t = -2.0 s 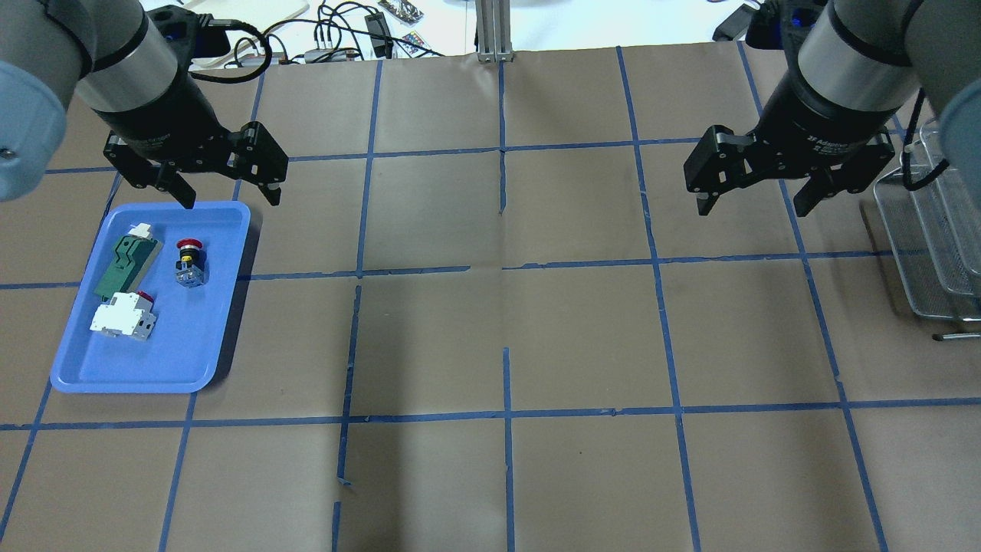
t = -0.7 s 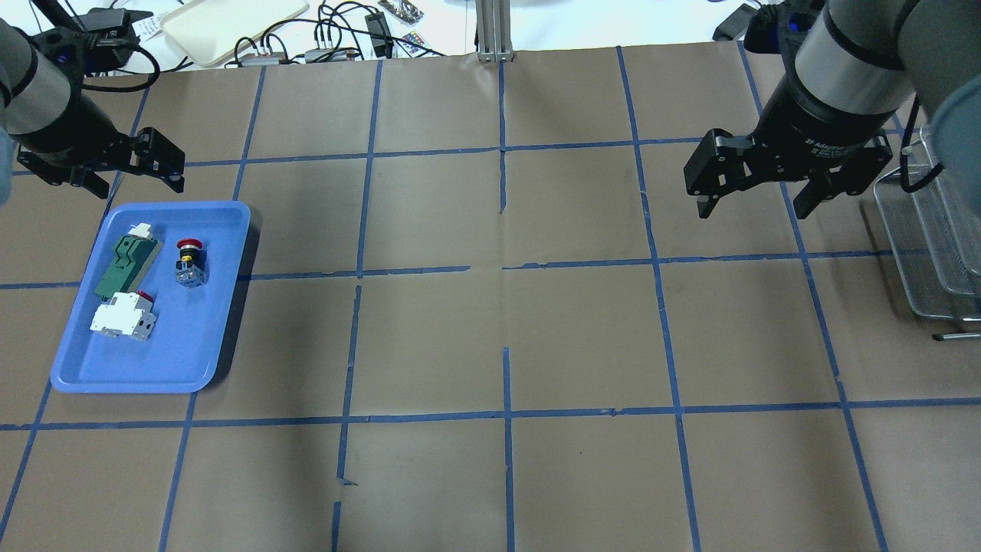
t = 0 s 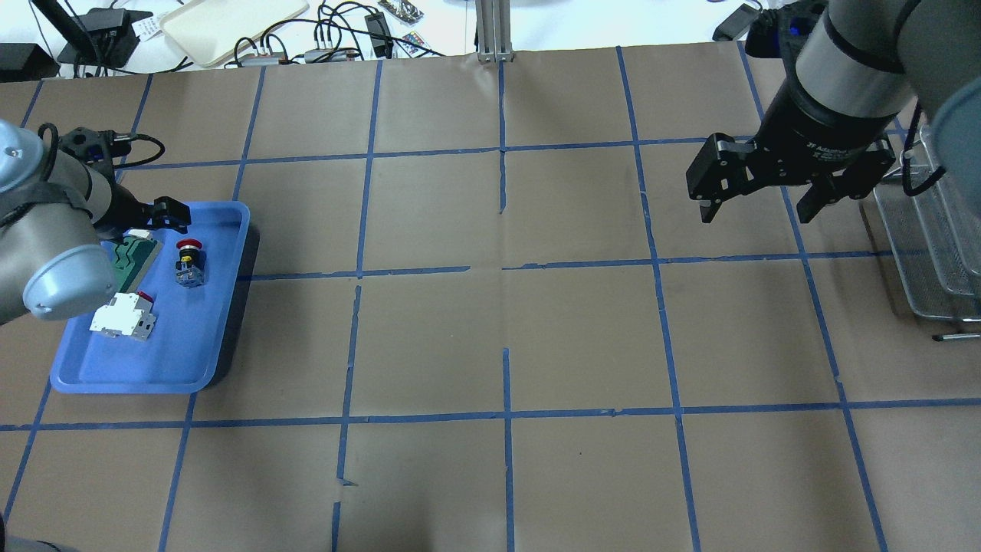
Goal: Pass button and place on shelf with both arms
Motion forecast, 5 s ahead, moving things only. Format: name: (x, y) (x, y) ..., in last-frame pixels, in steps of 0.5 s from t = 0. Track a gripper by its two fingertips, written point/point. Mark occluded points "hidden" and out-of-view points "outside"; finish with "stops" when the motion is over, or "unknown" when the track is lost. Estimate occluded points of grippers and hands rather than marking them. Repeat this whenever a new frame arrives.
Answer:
red-capped push button: (189, 262) (189, 262) (189, 262) (189, 262) (190, 257) (209, 216) (228, 175) (288, 149) (374, 147) (461, 142) (505, 138)
robot's left gripper: (175, 239)/(227, 228) (208, 267)/(254, 256) (214, 271)/(259, 261) (218, 272)/(256, 263) (229, 269)/(246, 265) (224, 239)/(241, 236) (234, 195)/(253, 192) (301, 167)/(319, 174) (379, 159)/(392, 173) (463, 153)/(471, 173) (539, 174)/(545, 198)
robot's right gripper: (712, 210)/(803, 209) (710, 217)/(801, 218) (708, 223)/(798, 224) (704, 223)/(793, 225) (705, 224)/(794, 227) (704, 218)/(792, 223) (677, 195)/(755, 228) (664, 150)/(718, 217) (656, 140)/(693, 221) (670, 137)/(694, 223) (657, 98)/(671, 193)

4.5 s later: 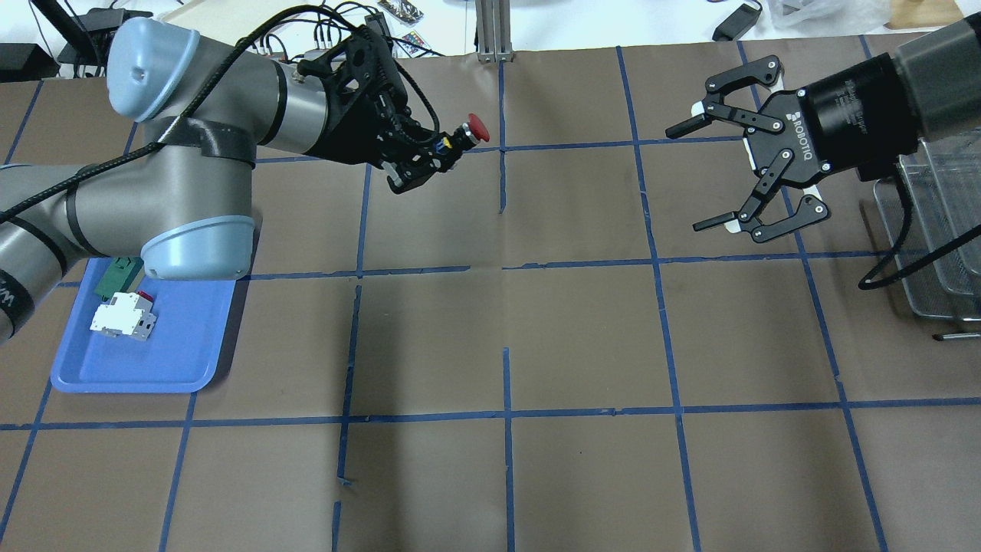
red-capped push button: (458, 143) (503, 139) (547, 135) (591, 131) (598, 131) stops
robot's left gripper: (458, 152)/(467, 172) (536, 173)/(542, 197) (569, 154)/(574, 181) (581, 139)/(586, 167) (589, 142)/(594, 170) stops
robot's right gripper: (670, 137)/(695, 223) (657, 101)/(672, 195) (664, 100)/(677, 189) (672, 90)/(682, 177) (669, 70)/(676, 157) (631, 65)/(639, 149) (619, 71)/(626, 154) (611, 79)/(618, 159) (599, 87)/(608, 166) (590, 112)/(594, 157) (585, 120)/(588, 150)

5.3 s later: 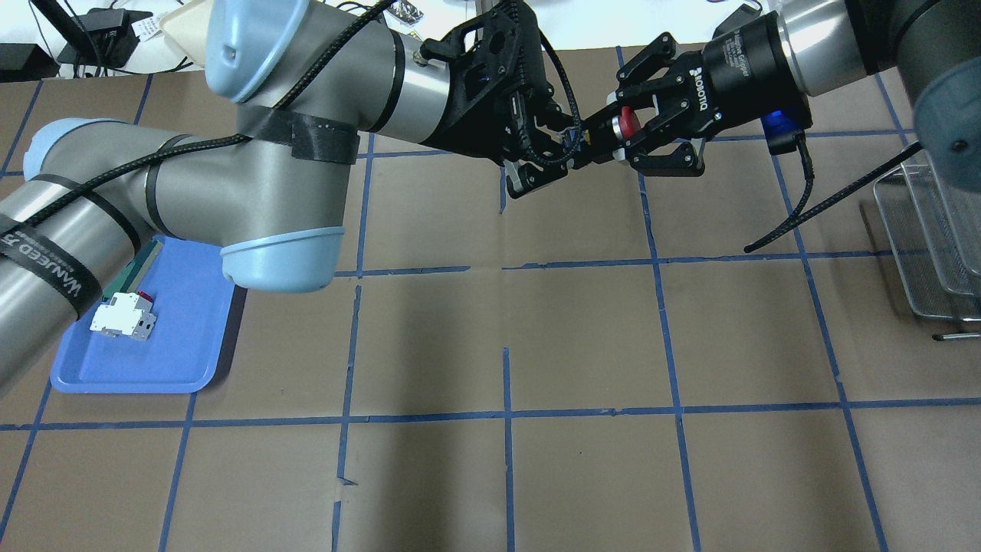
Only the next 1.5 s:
robot's left gripper: (591, 145)/(596, 173) (577, 131)/(589, 193) (573, 124)/(587, 200) (573, 124)/(587, 200)

